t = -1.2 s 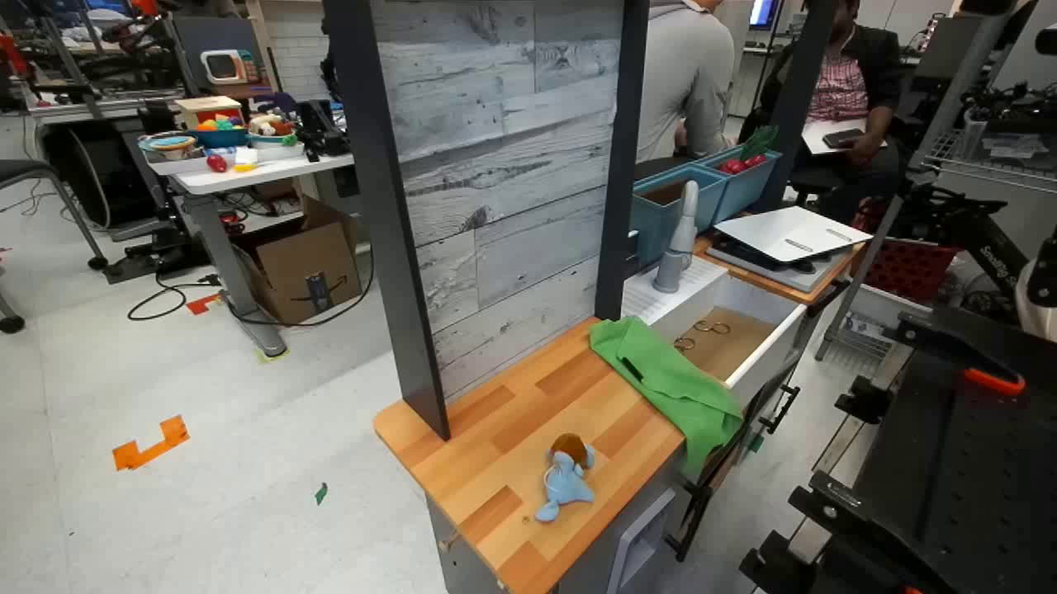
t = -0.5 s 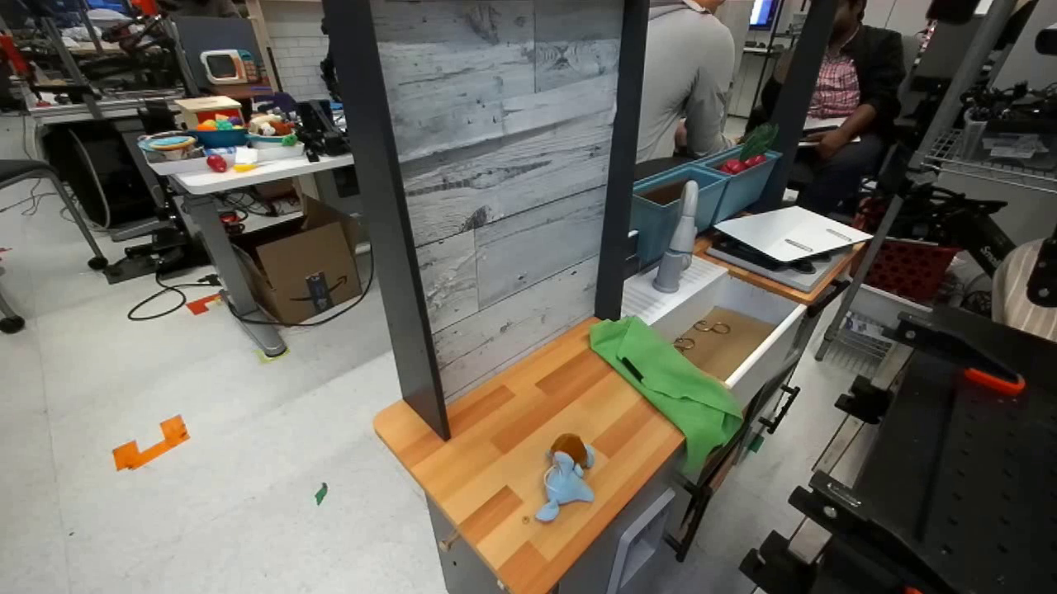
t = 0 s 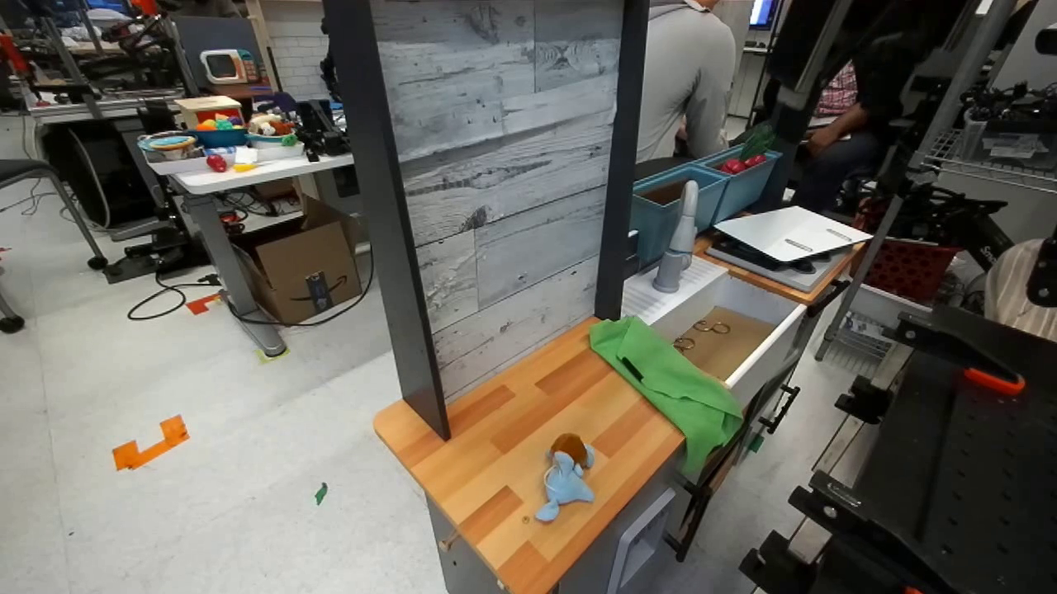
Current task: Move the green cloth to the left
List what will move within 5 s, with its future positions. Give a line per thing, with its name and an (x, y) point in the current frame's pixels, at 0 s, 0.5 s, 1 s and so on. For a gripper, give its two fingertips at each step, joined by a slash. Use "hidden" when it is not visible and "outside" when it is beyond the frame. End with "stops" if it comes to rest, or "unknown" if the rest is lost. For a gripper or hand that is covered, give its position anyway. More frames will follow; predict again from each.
green cloth: (674, 386) (674, 386) (674, 386) (674, 386) (674, 386) (674, 386) (673, 383) (673, 377) (663, 371) (647, 364) (630, 357)
gripper: (866, 112)/(787, 138) (790, 229)/(723, 251) (785, 230)/(718, 253) (762, 287)/(702, 316) (743, 334)/(693, 364) (743, 355)/(700, 385) (733, 365)/(699, 391) (713, 374)/(702, 383) (690, 358)/(689, 359) (641, 309)/(640, 309) (623, 296)/(622, 297)

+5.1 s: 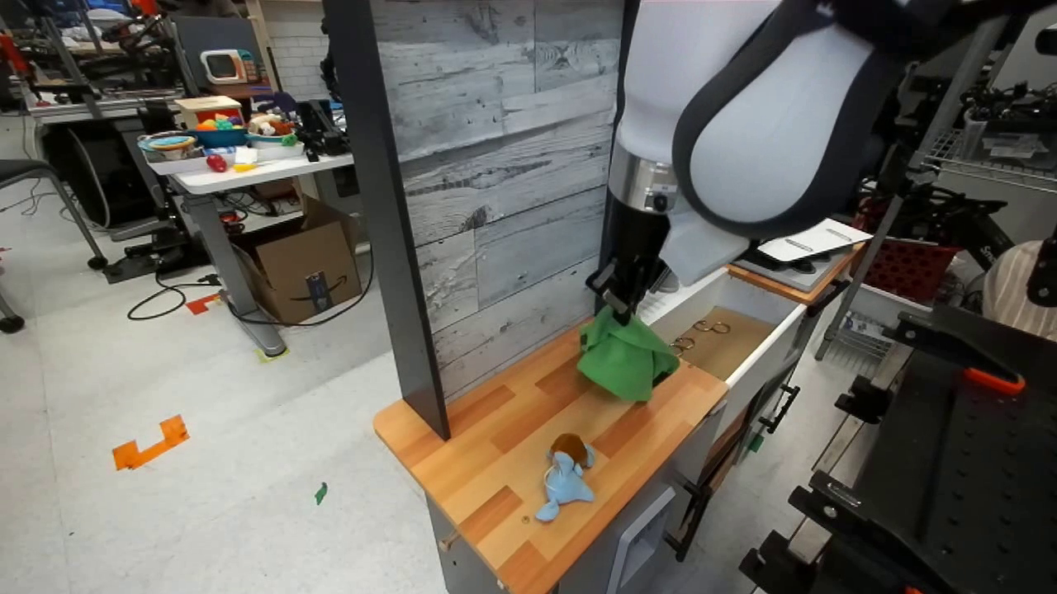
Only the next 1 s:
green cloth: (626, 355) (629, 396) (631, 401)
gripper: (623, 319)/(622, 320) (619, 407)/(618, 408) (622, 408)/(603, 423)

